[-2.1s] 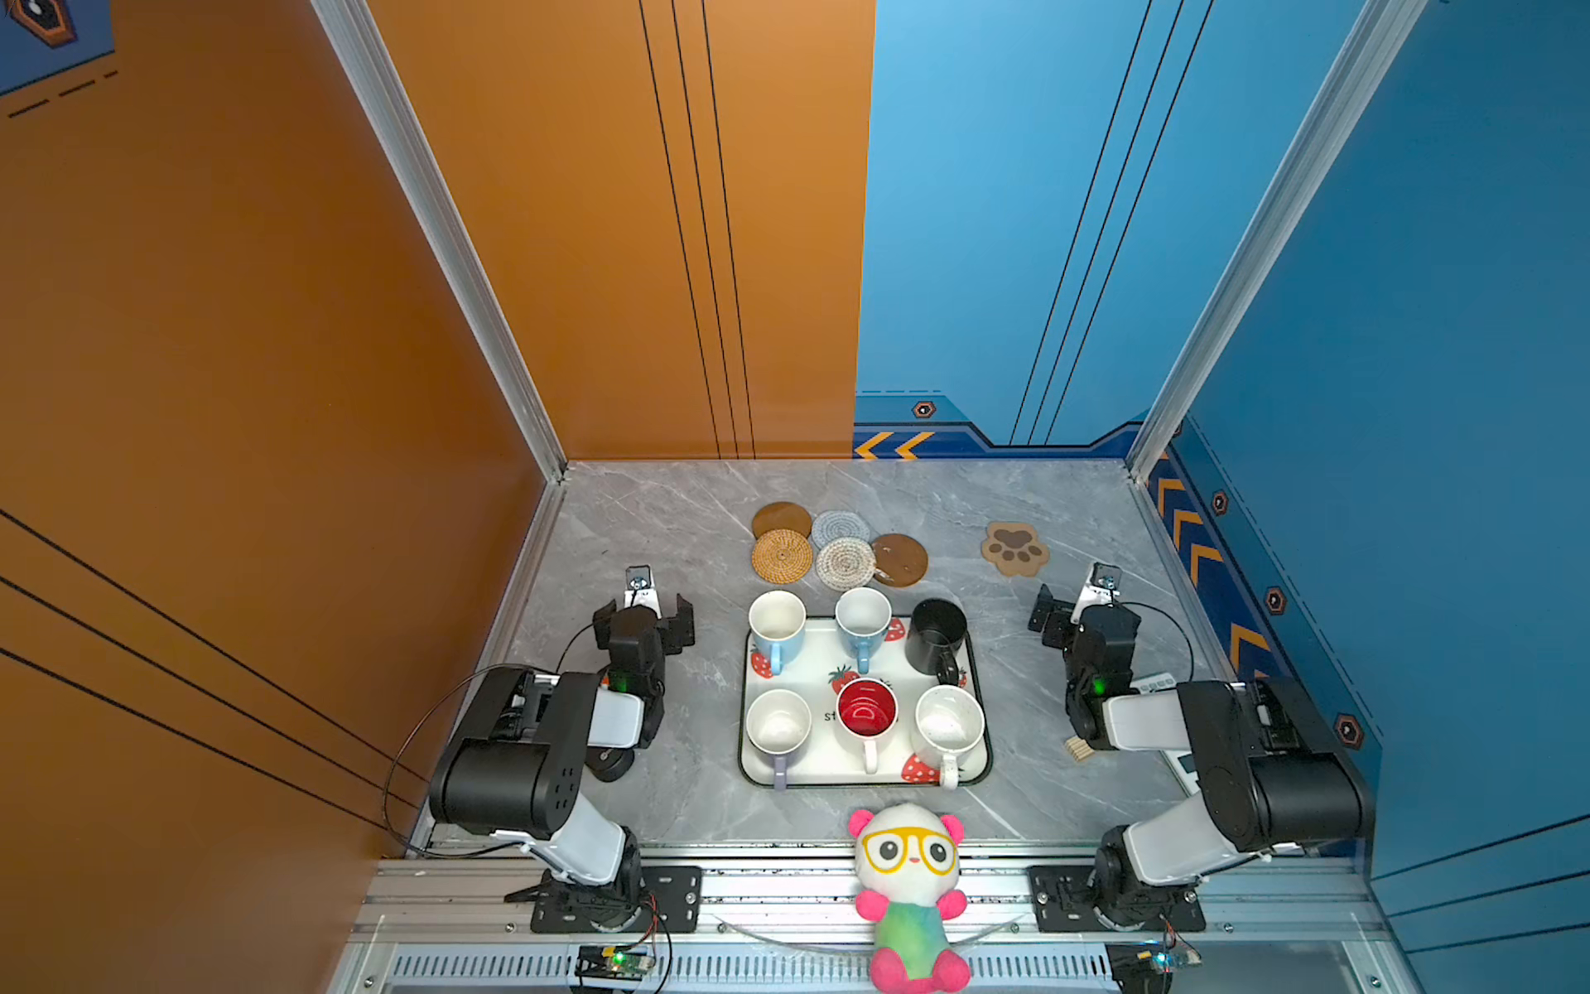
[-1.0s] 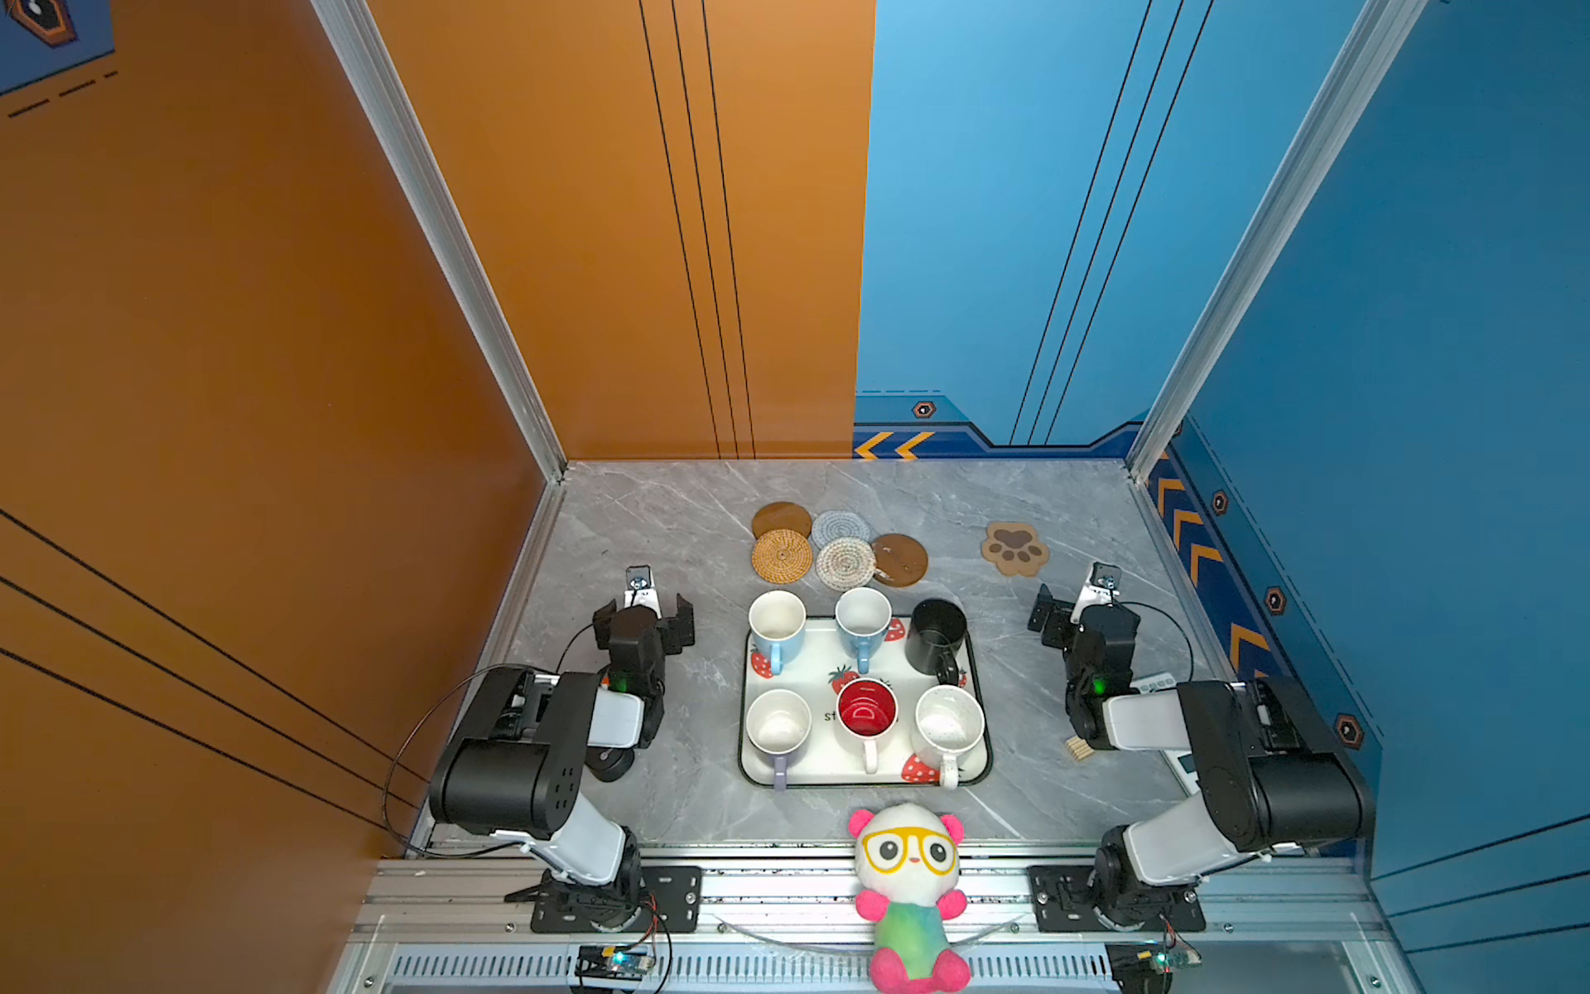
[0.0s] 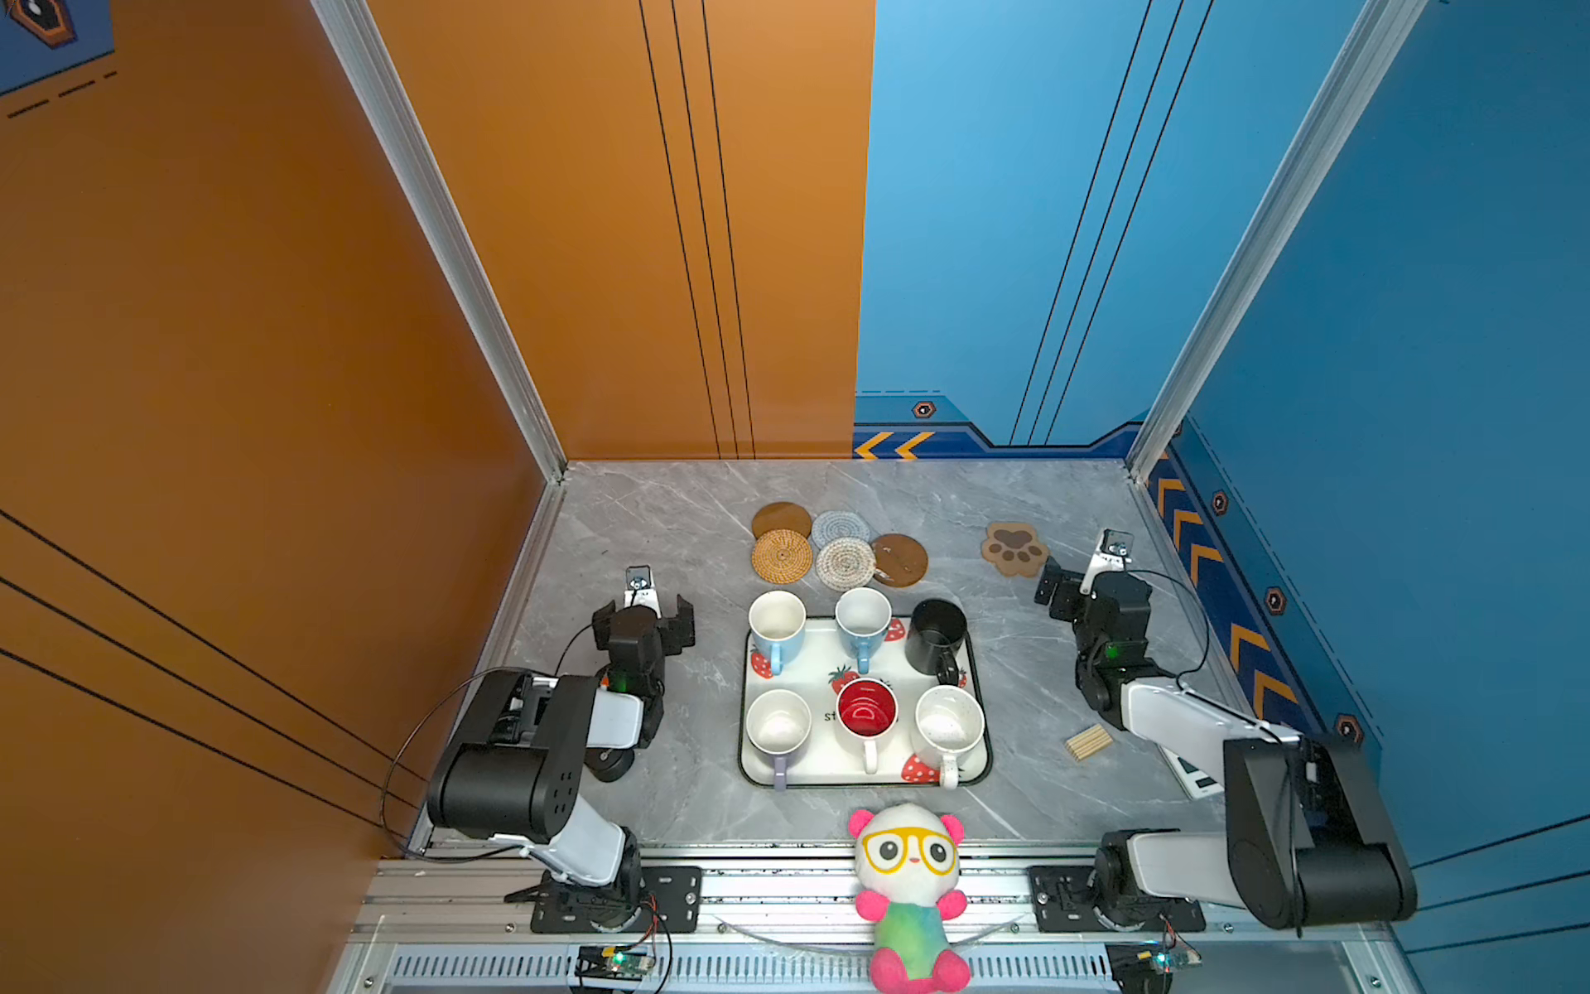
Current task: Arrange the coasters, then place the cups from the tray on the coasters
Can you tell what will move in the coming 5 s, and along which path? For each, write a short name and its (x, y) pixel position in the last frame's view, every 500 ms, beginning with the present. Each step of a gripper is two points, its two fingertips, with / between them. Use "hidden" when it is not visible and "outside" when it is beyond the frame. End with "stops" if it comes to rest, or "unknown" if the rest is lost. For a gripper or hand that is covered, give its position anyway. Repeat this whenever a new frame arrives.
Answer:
robot's left gripper: (617, 604)/(678, 599) (642, 533)/(695, 531) (779, 517)/(823, 529) (818, 524)/(860, 539) stops
robot's right gripper: (1052, 562)/(1117, 575) (1049, 499)/(1102, 509) (1007, 529)/(1055, 535) (997, 523)/(1045, 532) (989, 531)/(1040, 539) (987, 541)/(1039, 545) (989, 537)/(1040, 544) (1012, 529)/(1058, 543) (1008, 515)/(1048, 531) (1001, 520)/(1039, 536) (996, 523)/(1034, 538)

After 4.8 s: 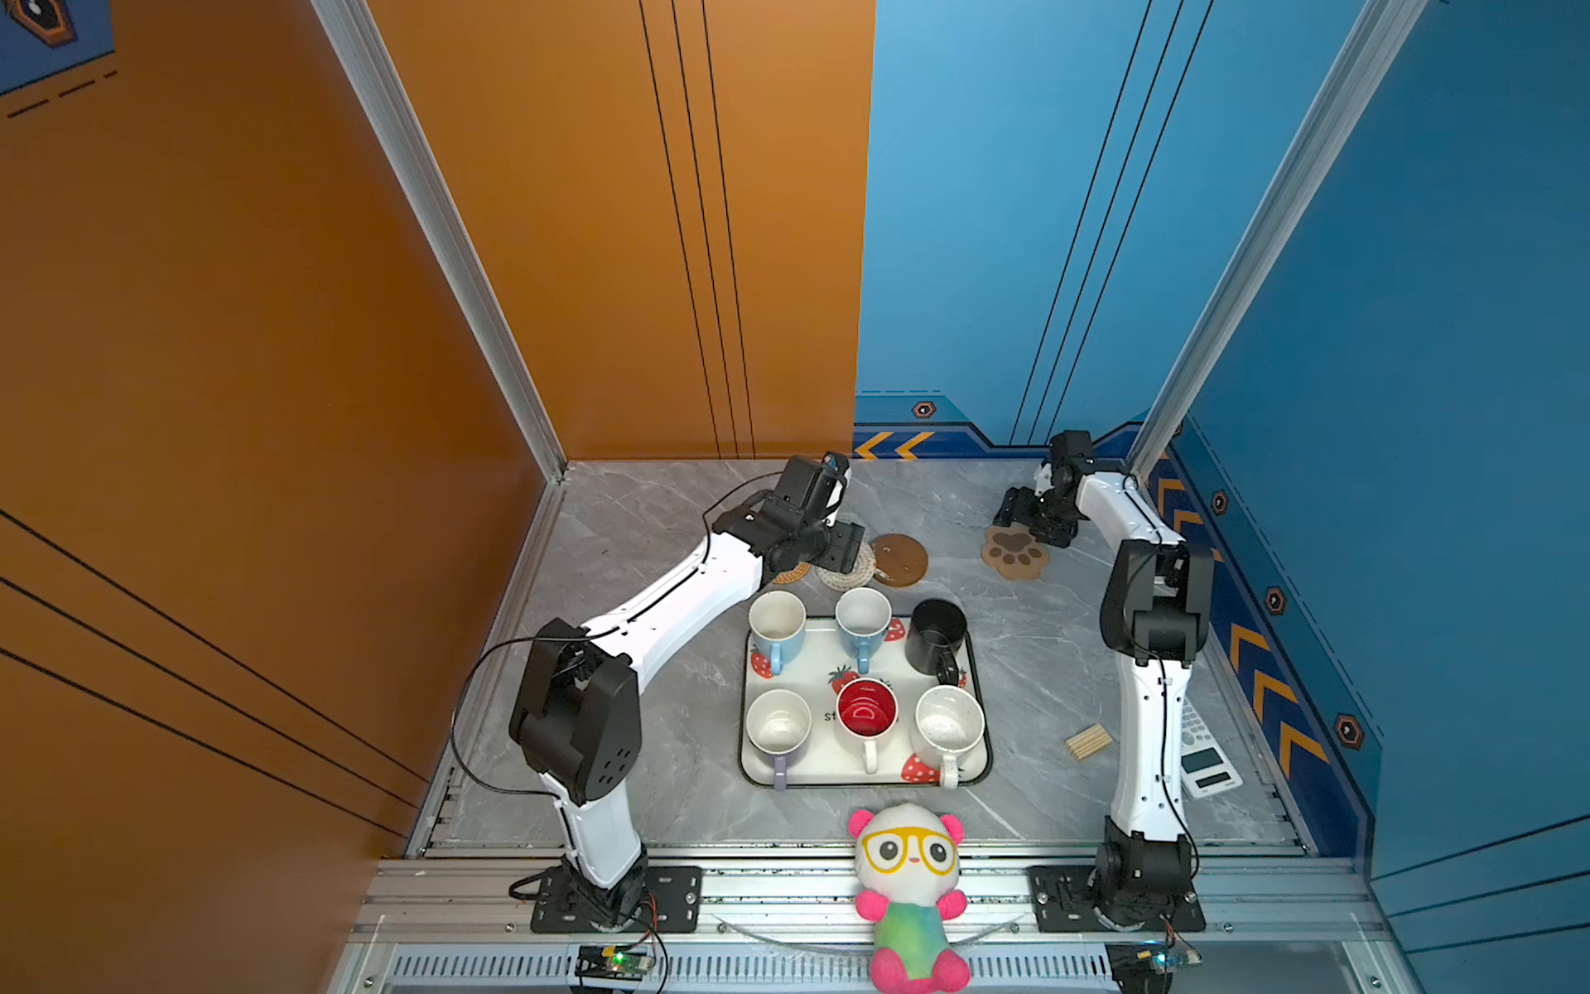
robot's left gripper: (815, 529)/(858, 544) (804, 529)/(849, 543) (787, 537)/(834, 549) (765, 541)/(813, 549) (759, 545)/(808, 552) (754, 544)/(803, 550) (758, 540)/(804, 545) (861, 486)/(871, 487) (868, 493)/(868, 493) (864, 503)/(864, 503) (853, 520)/(854, 520)
robot's right gripper: (997, 523)/(1035, 538) (995, 517)/(1036, 532) (903, 515)/(949, 515) (860, 560)/(906, 550) (861, 561)/(908, 548) (878, 555)/(926, 543) (892, 550)/(940, 541) (921, 515)/(939, 516) (911, 531)/(913, 531) (906, 532)/(907, 532) (890, 533)/(891, 533)

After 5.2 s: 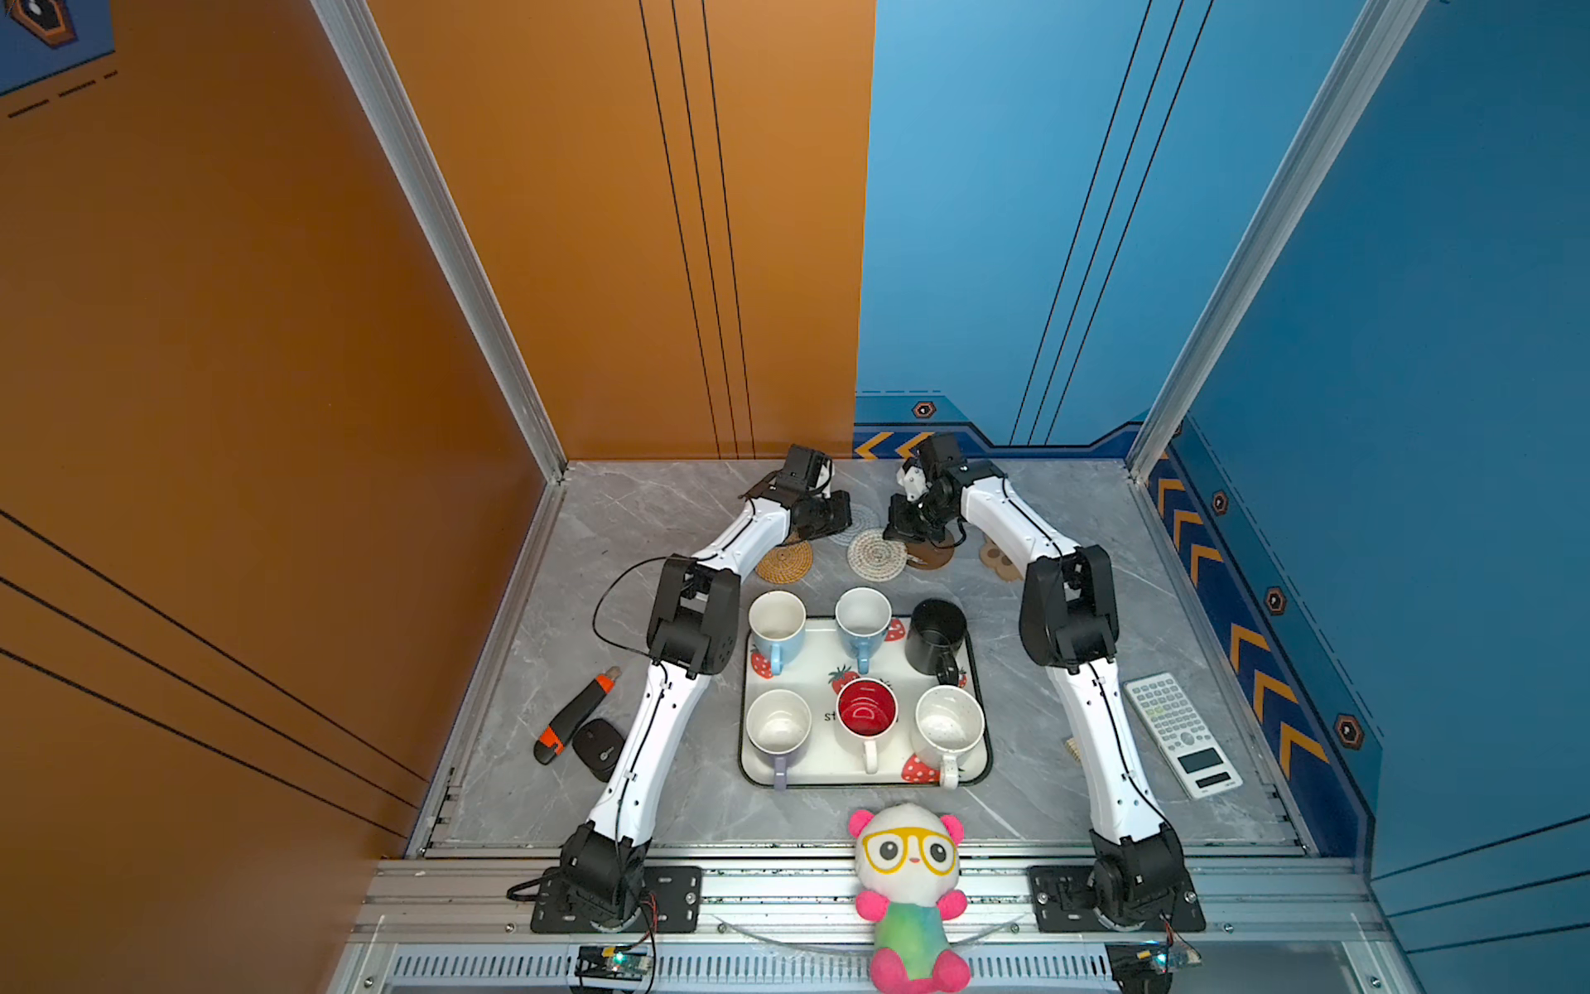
pale blue woven coaster: (837, 529) (816, 538) (789, 548) stops
tan rattan coaster: (783, 559) (768, 559) (740, 559) stops
robot's left gripper: (849, 522)/(850, 522) (817, 533)/(817, 533) (782, 541)/(783, 541) (809, 488)/(810, 488) (856, 502)/(856, 502) (861, 517)/(861, 517) (855, 537)/(856, 537) (855, 533)/(856, 533) (858, 532)/(859, 532) (874, 553)/(874, 553) (870, 577)/(870, 577)
robot's right gripper: (887, 535)/(887, 535) (888, 538)/(889, 539) (908, 519)/(908, 519) (925, 524)/(928, 525) (926, 521)/(955, 529) (919, 533)/(939, 539) (900, 542)/(915, 548) (890, 559)/(906, 564) (892, 573)/(910, 578) (913, 553)/(930, 559) (916, 547)/(931, 553)

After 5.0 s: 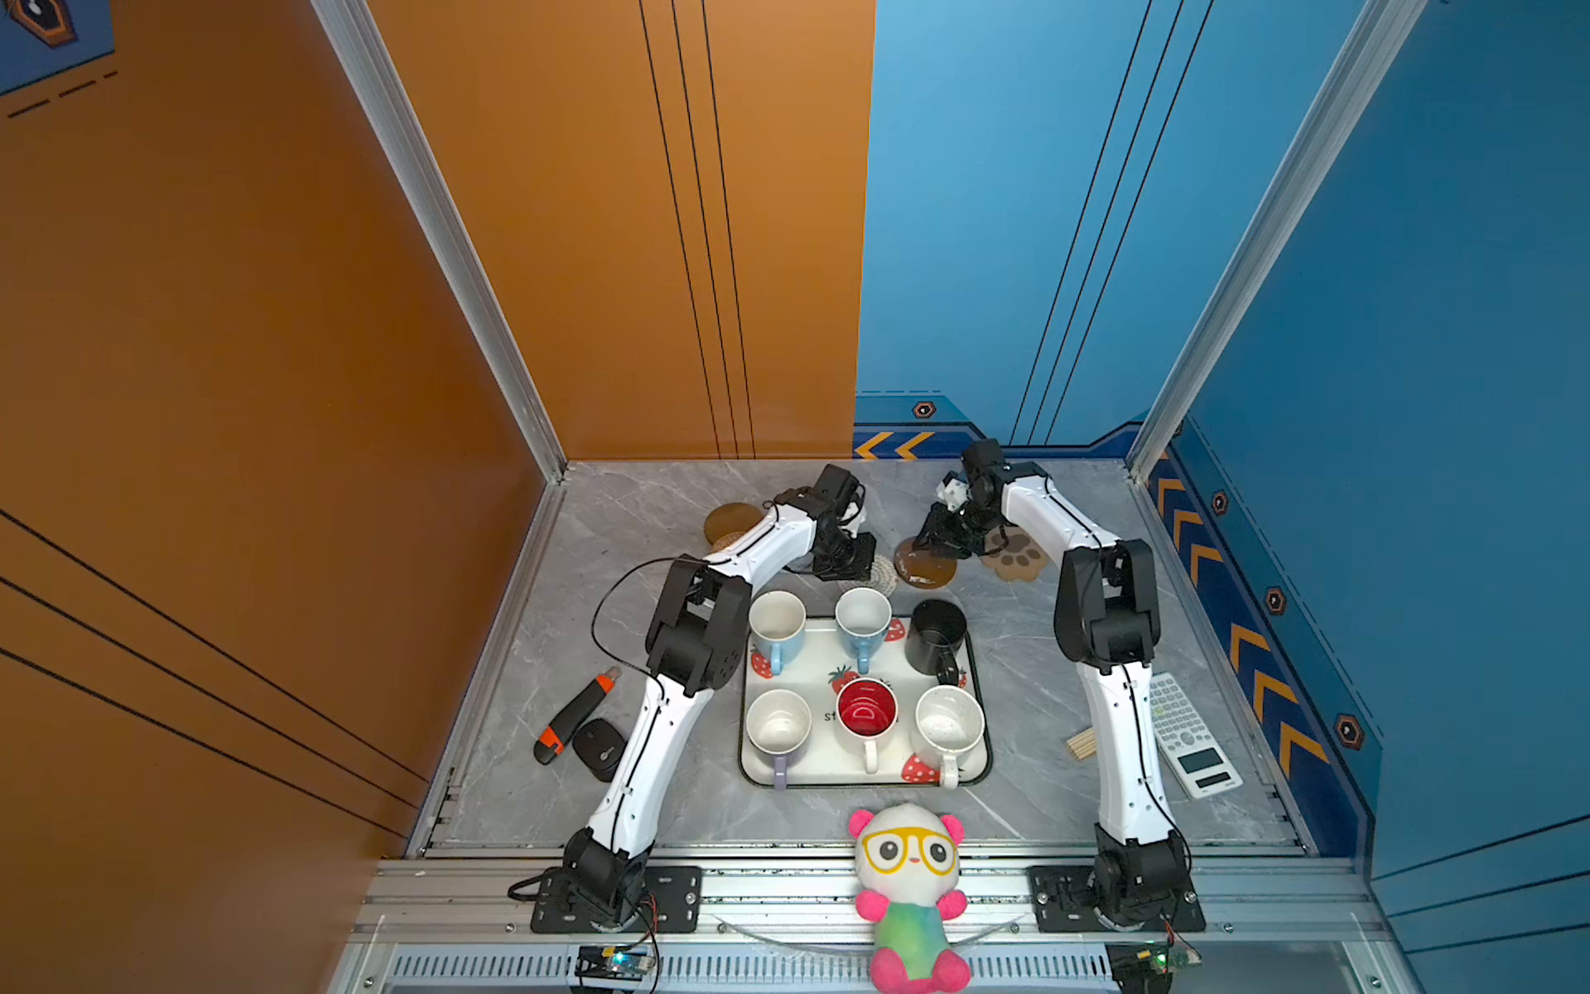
white woven coaster: (867, 577) (874, 568) (880, 559) stops
pale blue woven coaster: (792, 549) (797, 550) (802, 551) (805, 552) (805, 552) (805, 552) (806, 552) (814, 552) (825, 554) stops
robot's left gripper: (870, 577)/(870, 577) (875, 551)/(876, 551) (886, 548)/(886, 548) (893, 547)/(893, 547) (881, 515)/(881, 515) (830, 550)/(831, 550) (831, 551)/(831, 551) (843, 557)/(844, 557) (857, 553)/(858, 553) (852, 549)/(853, 549) (794, 511)/(795, 511)
robot's right gripper: (916, 547)/(932, 553) (922, 544)/(937, 550) (950, 517)/(965, 524) (963, 563)/(964, 563) (960, 575)/(962, 576) (958, 592)/(959, 593) (956, 584)/(957, 584) (963, 575)/(964, 576) (986, 534)/(987, 534) (989, 531)/(990, 532) (969, 535)/(970, 536)

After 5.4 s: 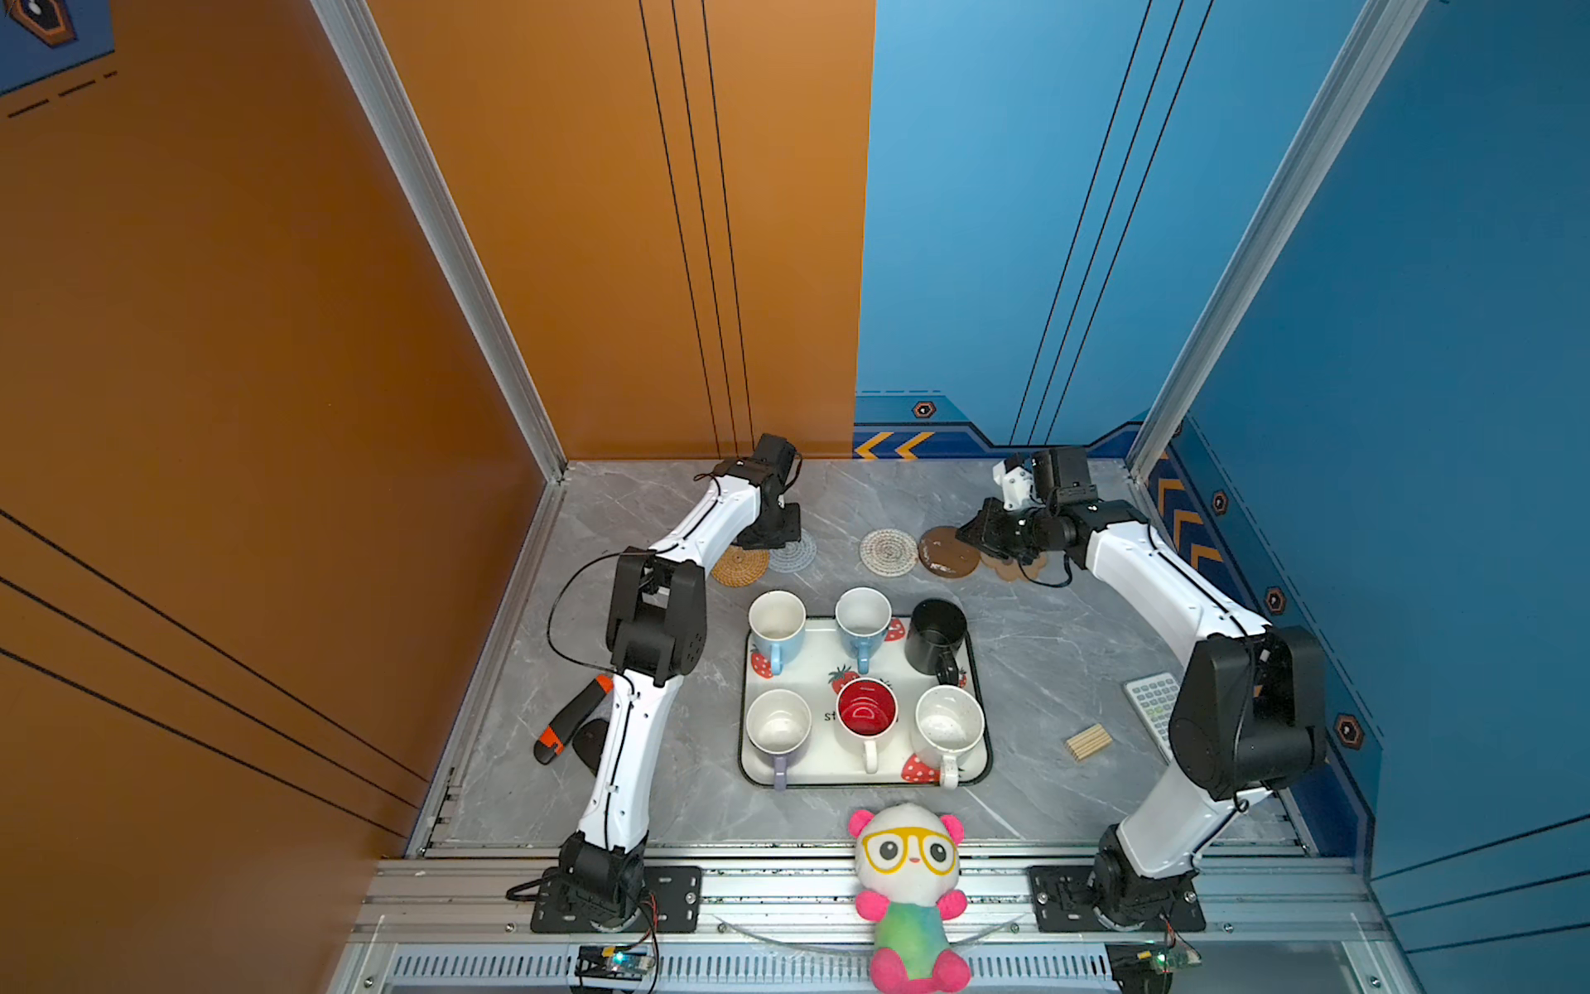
round brown wooden coaster: hidden hidden hidden (735, 527) (735, 527) (735, 527) hidden hidden hidden hidden (703, 544)
robot's left gripper: (781, 543)/(781, 543) (793, 546)/(794, 546) (825, 554)/(826, 554) (819, 539)/(819, 539) (753, 495)/(763, 493) (747, 500)/(780, 500) (746, 512)/(781, 517) (741, 516)/(772, 521) (726, 526)/(754, 529) (710, 537)/(737, 539) (708, 521)/(735, 522)

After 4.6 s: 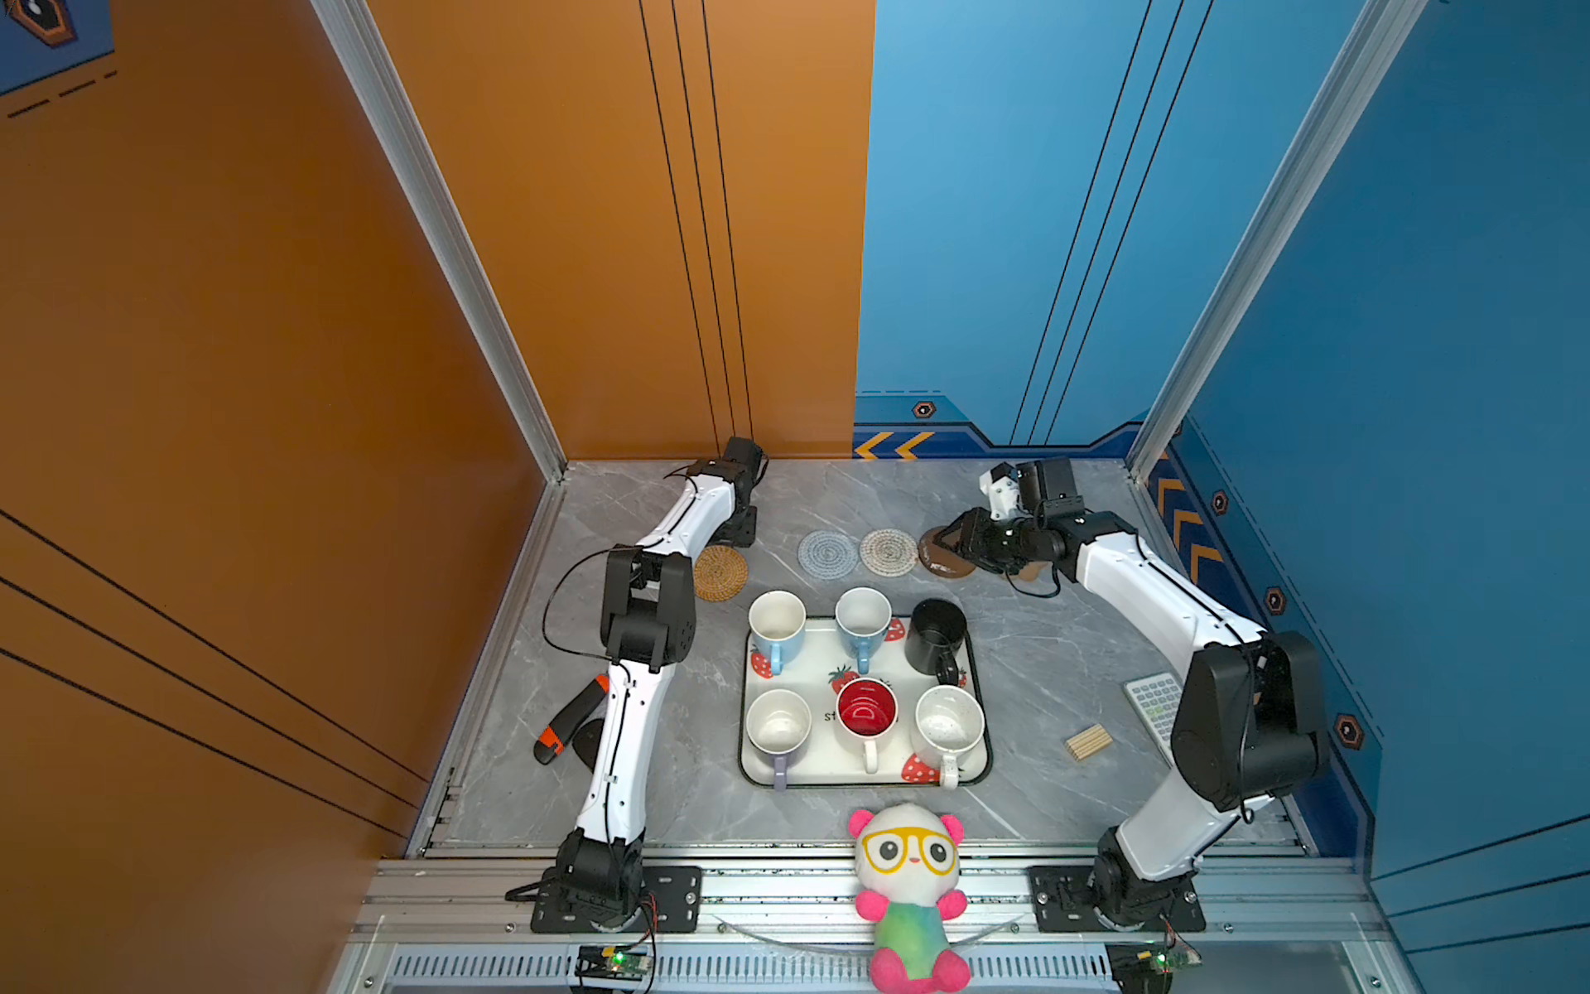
tan rattan coaster: (718, 574) (713, 577) (713, 577) (713, 575) (713, 574) (730, 567) (750, 559) (770, 550) stops
robot's left gripper: (708, 539)/(735, 542) (707, 511)/(736, 512) (705, 567)/(734, 565) (701, 591)/(727, 583) (690, 597)/(714, 585) (695, 588)/(716, 577) (725, 579)/(741, 570) (746, 563)/(762, 554) (736, 564)/(754, 556) (739, 530)/(755, 525) (775, 520)/(775, 520)
robot's right gripper: (937, 540)/(954, 549) (937, 539)/(954, 547) (914, 535)/(933, 545) (896, 534)/(919, 546) (896, 532)/(922, 546) (901, 530)/(927, 545) (901, 530)/(928, 545) (909, 532)/(936, 548) (916, 527)/(943, 543) (938, 533)/(939, 534) (962, 561)/(963, 562)

